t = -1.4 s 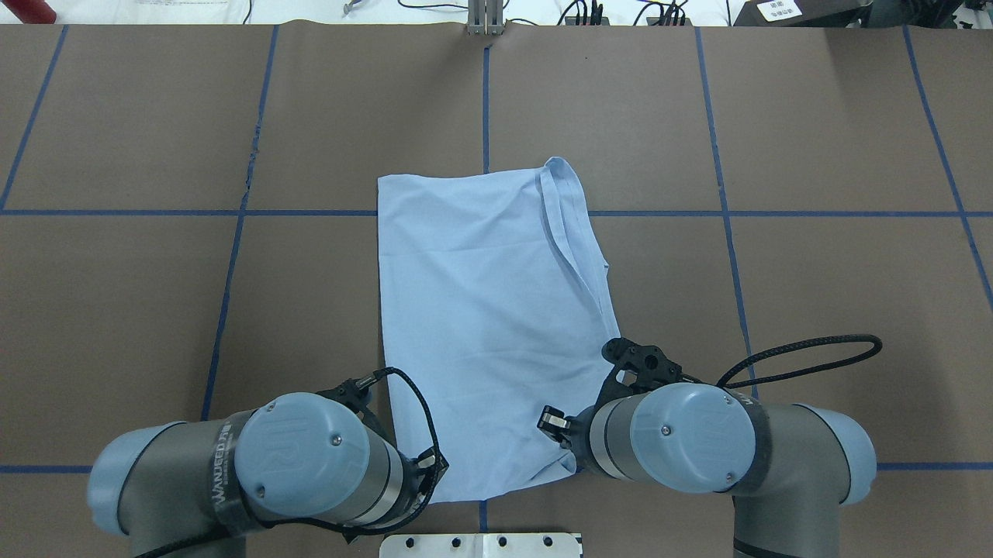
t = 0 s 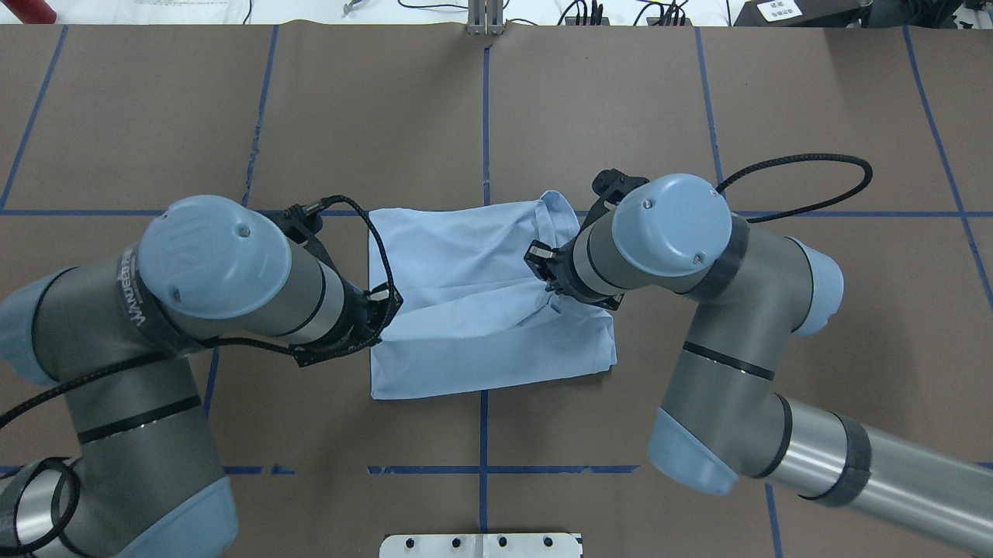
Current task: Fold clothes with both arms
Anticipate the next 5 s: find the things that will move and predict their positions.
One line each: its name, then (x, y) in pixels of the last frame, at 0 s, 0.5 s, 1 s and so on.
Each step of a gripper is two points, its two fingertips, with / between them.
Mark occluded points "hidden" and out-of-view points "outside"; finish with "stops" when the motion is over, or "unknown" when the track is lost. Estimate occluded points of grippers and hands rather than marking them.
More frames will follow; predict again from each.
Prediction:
light blue garment: (490, 299) (487, 280) (486, 269) stops
robot's left gripper: (374, 339)/(376, 338) (384, 243)/(385, 242) (340, 137)/(364, 123) (306, 121)/(356, 96) (280, 116)/(332, 93) (277, 114)/(329, 92) (278, 116)/(330, 93) (282, 113)/(334, 90) (282, 114)/(335, 90) (175, 88)/(233, 77) outside/(38, 82)
robot's right gripper: (552, 287)/(554, 289) (530, 225)/(532, 226) (537, 165)/(560, 177) (526, 125)/(575, 149) (531, 157)/(584, 175) (530, 199)/(585, 203) (538, 213)/(592, 211) (566, 202)/(619, 194) (601, 171)/(655, 160) (723, 90)/(784, 80) (960, 82)/outside

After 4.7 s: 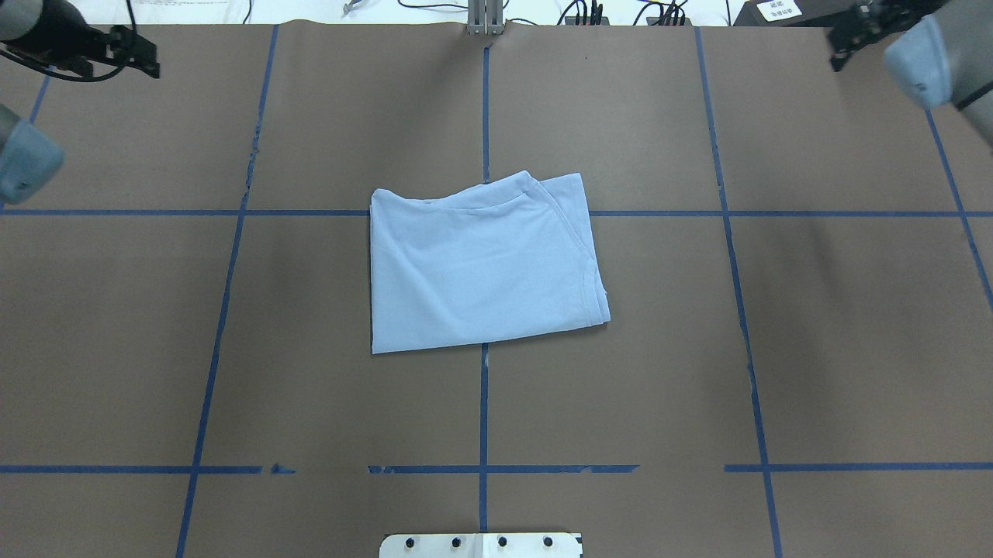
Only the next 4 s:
robot's left gripper: (88, 73)/(150, 73) outside outside outside outside outside stops
robot's right gripper: (840, 69)/(901, 58) outside outside outside outside outside outside stops

